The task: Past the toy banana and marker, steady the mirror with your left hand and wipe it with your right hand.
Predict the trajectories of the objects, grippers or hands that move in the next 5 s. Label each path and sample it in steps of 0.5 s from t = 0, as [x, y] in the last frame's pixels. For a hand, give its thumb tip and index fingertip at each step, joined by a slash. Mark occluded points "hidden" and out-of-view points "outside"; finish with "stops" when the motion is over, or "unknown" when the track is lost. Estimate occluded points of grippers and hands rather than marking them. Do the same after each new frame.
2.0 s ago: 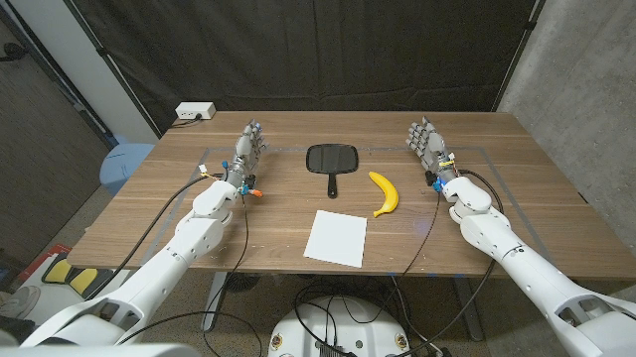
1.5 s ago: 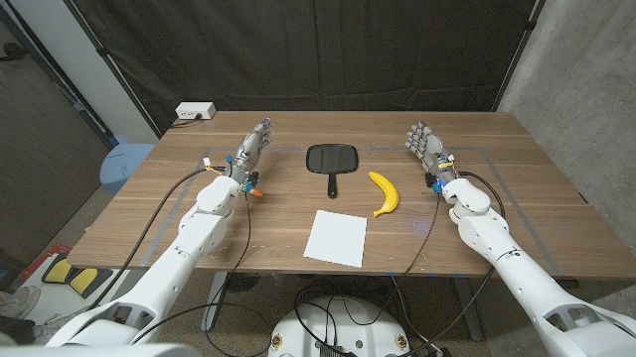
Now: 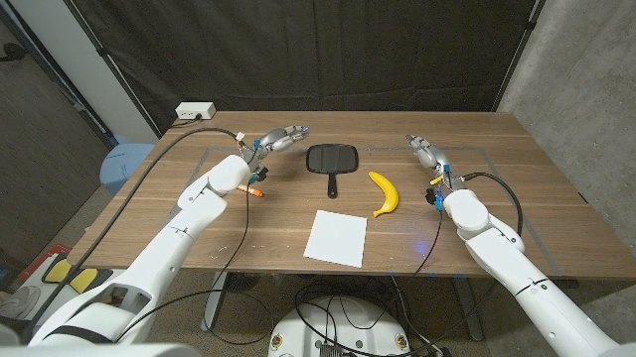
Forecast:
left robot hand: [302, 137]/[307, 129] [307, 143]/[314, 137] [311, 152]/[317, 147] [311, 157]/[319, 155] [310, 160]/[320, 160] [311, 161]/[322, 162] [312, 162]/[323, 162] [312, 163]/[324, 163] [313, 163]/[324, 164] [314, 163]/[325, 164] [318, 165]/[327, 165]
right robot hand: [413, 151]/[407, 136] [400, 155]/[403, 146] [382, 162]/[397, 154] [367, 173]/[383, 158] [354, 185]/[368, 160] [336, 205]/[347, 171] [318, 230]/[323, 193] [315, 244]/[316, 206] [320, 250]/[319, 213] [325, 250]/[325, 220] [333, 239]/[332, 216]

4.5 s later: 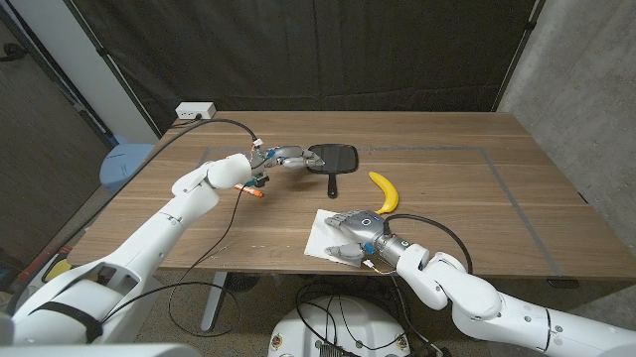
white paper tissue: [336, 238] [340, 230] [343, 223] [347, 215] [351, 201] [356, 187] [352, 169] [346, 149] [341, 137] stops
left robot hand: [314, 163]/[325, 164] [318, 165]/[327, 165] [323, 168]/[329, 166] [327, 171]/[331, 167] [329, 173]/[333, 168] [331, 175]/[335, 170] stops
right robot hand: [325, 250]/[325, 220] [333, 239]/[332, 216] [340, 228]/[339, 212] [348, 217]/[346, 207] [353, 204]/[352, 194] [359, 190]/[358, 180] [355, 172]/[354, 162] [349, 153]/[348, 143] [344, 142]/[343, 132] [343, 142]/[340, 132] [341, 142]/[337, 133]

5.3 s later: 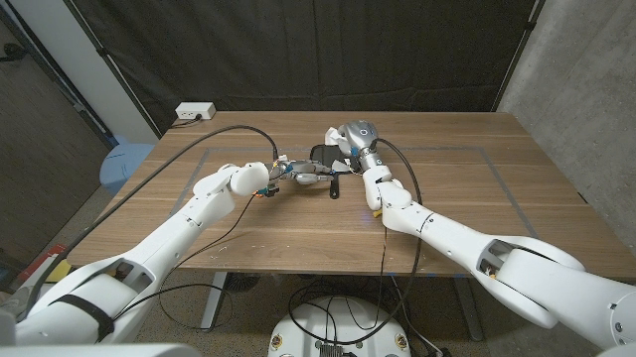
white paper tissue: [338, 140] [343, 149] [346, 155] [344, 157] [341, 160] [341, 161] [340, 161] [344, 157] [350, 153] [352, 155] [350, 160]
right robot hand: [340, 142]/[336, 133] [345, 150]/[343, 141] [348, 156]/[347, 147] [346, 158]/[344, 149] [343, 161]/[340, 152] [343, 162]/[339, 153] [342, 162]/[338, 153] [346, 158]/[342, 148] [352, 154]/[349, 145] [354, 156]/[352, 147] [352, 161]/[349, 153]

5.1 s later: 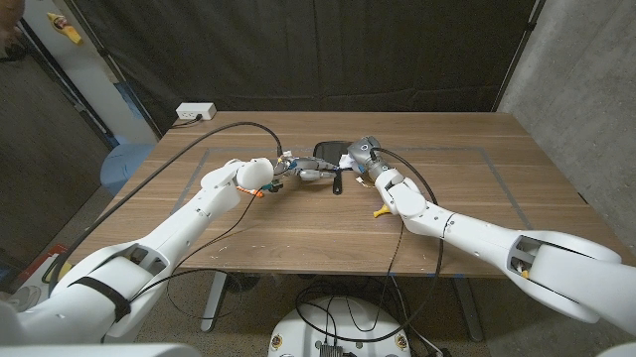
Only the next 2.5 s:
white paper tissue: [349, 162] [350, 156] [359, 144] [377, 133] [397, 133] [407, 150]
left robot hand: [334, 175]/[339, 170] [335, 175]/[339, 170] [331, 167]/[334, 157] [318, 147]/[318, 130] [302, 134]/[299, 115] [290, 130]/[286, 111]
right robot hand: [351, 163]/[348, 154] [352, 157]/[350, 147] [361, 145]/[360, 135] [379, 134]/[379, 125] [398, 137]/[400, 126] [400, 138]/[420, 120]

